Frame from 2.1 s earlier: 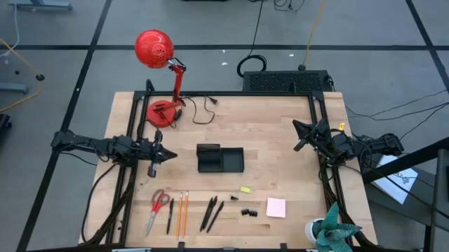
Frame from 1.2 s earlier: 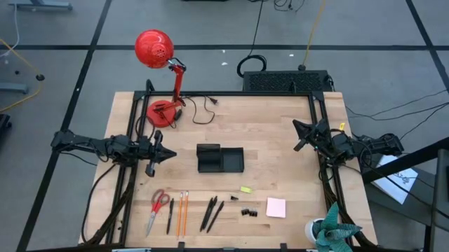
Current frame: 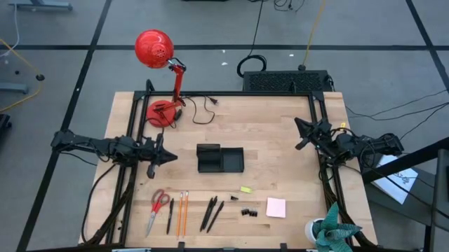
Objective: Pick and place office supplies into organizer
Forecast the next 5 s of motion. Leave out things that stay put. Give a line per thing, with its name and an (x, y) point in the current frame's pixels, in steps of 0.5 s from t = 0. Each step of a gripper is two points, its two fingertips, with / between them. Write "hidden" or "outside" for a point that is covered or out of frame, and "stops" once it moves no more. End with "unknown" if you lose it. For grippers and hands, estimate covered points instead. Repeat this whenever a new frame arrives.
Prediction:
robot's left gripper: (178, 158)/(177, 159) (175, 165)/(174, 166) (176, 165)/(176, 166) (174, 163)/(174, 165) (178, 169)/(178, 170) (187, 180)/(187, 181) (187, 186)/(187, 187) (210, 202)/(210, 204) (212, 203)/(213, 207) (189, 200)/(192, 202) (190, 199)/(193, 201)

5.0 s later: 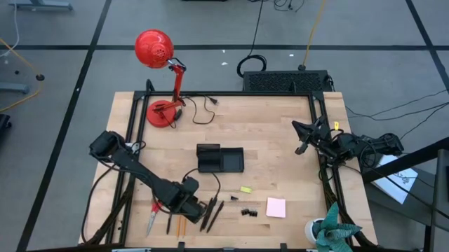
orange pencil: (186, 213) (186, 213) (186, 213) (186, 213) (186, 213) (186, 213) (190, 209) (196, 203) (213, 185) hidden hidden
robot's left gripper: (190, 199)/(193, 201) (187, 195)/(196, 201) (186, 196)/(193, 200) (186, 196)/(192, 199) (186, 196)/(192, 200) (185, 196)/(190, 200) (190, 197)/(191, 198) (206, 191)/(207, 192) (222, 178)/(223, 179) (235, 152)/(236, 154) (238, 140)/(238, 141)

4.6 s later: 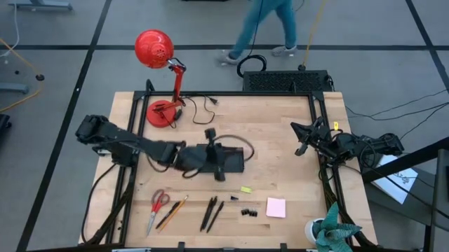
robot's left gripper: (237, 147)/(237, 149) (237, 141)/(237, 142) (237, 143)/(237, 145) (222, 141)/(222, 142) (216, 144)/(216, 145) (195, 162)/(195, 162) (186, 196)/(186, 196) (187, 197)/(190, 202) (185, 198)/(189, 205) (182, 196)/(187, 203) (179, 195)/(184, 202)

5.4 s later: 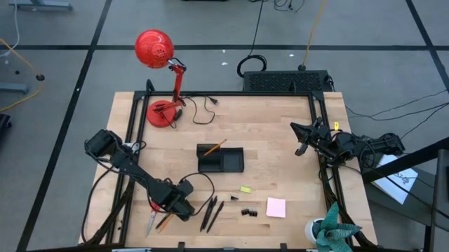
orange pencil: (173, 214) (173, 214) (177, 210) hidden hidden hidden (184, 204) (184, 204) (186, 204) (189, 203) (192, 203)
robot's left gripper: (180, 196)/(185, 204) (184, 198)/(186, 201) (188, 200)/(188, 200) (200, 203)/(200, 204) (200, 203)/(201, 204) (186, 202)/(186, 202) (173, 190)/(173, 191) (176, 188)/(176, 188) (181, 186)/(181, 186) (196, 184)/(197, 184) (197, 185)/(197, 186)

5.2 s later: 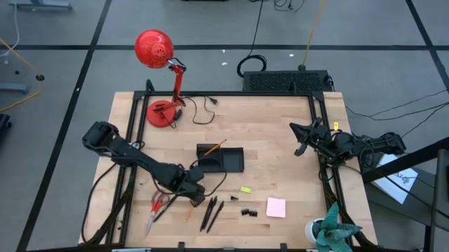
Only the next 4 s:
orange pencil: (194, 203) (194, 203) (194, 203) (194, 203) (194, 203) (194, 203) (192, 199) (191, 197) (197, 193)
robot's left gripper: (196, 186)/(196, 186) (203, 187)/(204, 189) (196, 189)/(202, 196) (197, 186)/(202, 191) (199, 183)/(203, 187) (199, 182)/(202, 185) (202, 184)/(202, 185) (205, 183)/(206, 184) (213, 181)/(214, 183)

